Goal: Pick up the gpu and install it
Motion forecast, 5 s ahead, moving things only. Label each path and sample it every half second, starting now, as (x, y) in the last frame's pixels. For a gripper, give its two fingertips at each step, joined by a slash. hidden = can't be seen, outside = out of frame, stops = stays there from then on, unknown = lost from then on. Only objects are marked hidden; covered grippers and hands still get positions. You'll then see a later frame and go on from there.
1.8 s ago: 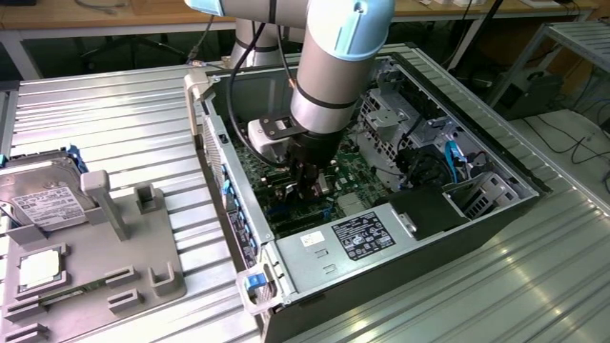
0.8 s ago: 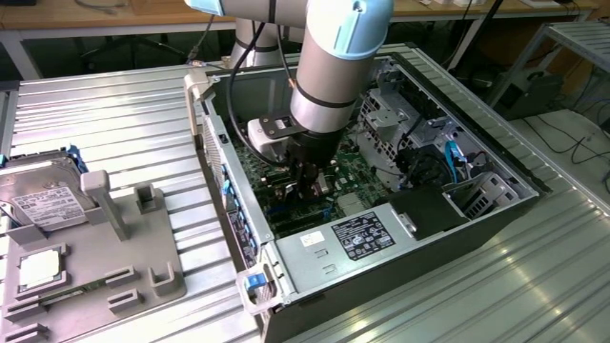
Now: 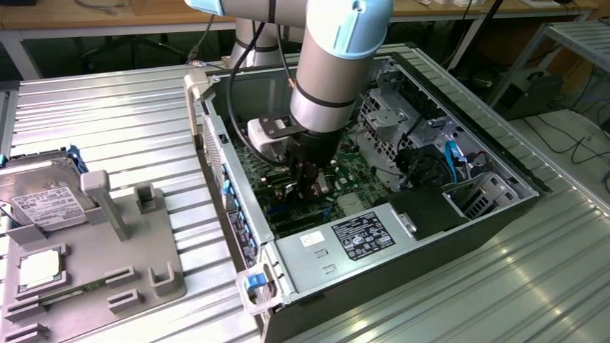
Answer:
gripper: (293, 189)/(297, 197) (293, 189)/(297, 197) (293, 189)/(297, 198) (292, 189)/(296, 198) (292, 190)/(296, 198) (291, 191)/(296, 200) (292, 191)/(296, 200) (290, 187)/(298, 202) (291, 179)/(300, 198) (293, 173)/(302, 192) (295, 166)/(304, 185)

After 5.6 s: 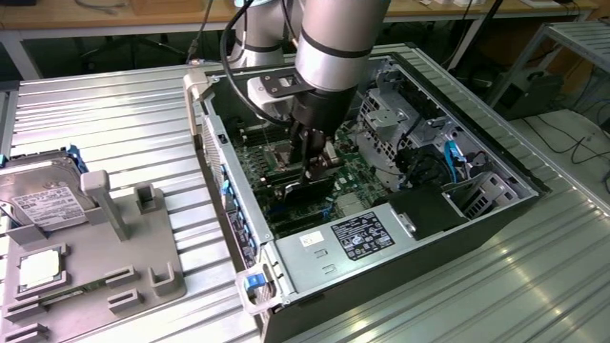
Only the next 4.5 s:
gripper: (296, 161)/(306, 180) (298, 165)/(304, 176) (300, 169)/(302, 172) (301, 170)/(301, 171) (301, 170)/(301, 171) (294, 172)/(294, 173) (283, 175)/(283, 175) (277, 177)/(277, 178) (267, 179)/(267, 179) (264, 178)/(265, 178)

